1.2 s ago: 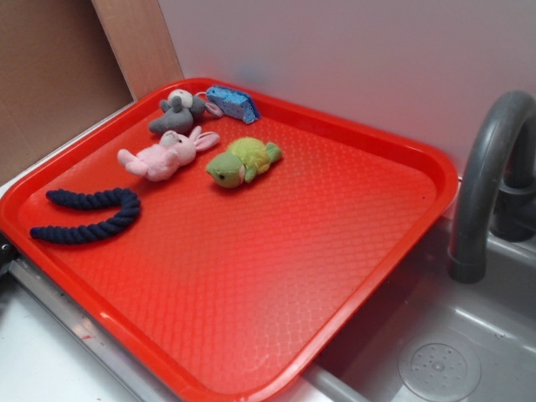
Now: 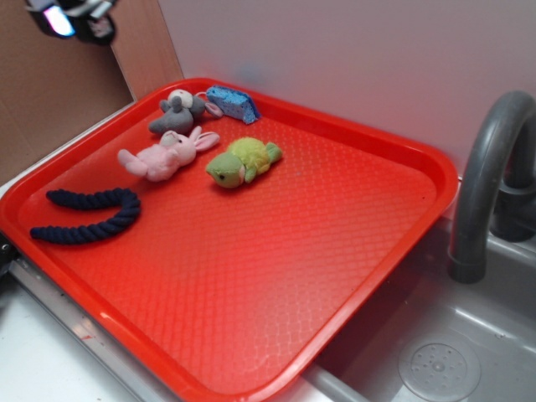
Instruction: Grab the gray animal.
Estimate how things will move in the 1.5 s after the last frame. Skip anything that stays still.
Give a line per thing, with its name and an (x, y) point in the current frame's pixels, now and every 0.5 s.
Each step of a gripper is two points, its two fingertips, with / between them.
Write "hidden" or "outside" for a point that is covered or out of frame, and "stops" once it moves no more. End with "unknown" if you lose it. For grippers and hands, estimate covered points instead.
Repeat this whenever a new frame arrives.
robot's right gripper: (37, 18)/(72, 19) (109, 56)/(148, 58) (137, 88)/(174, 96) (160, 108)/(195, 116)

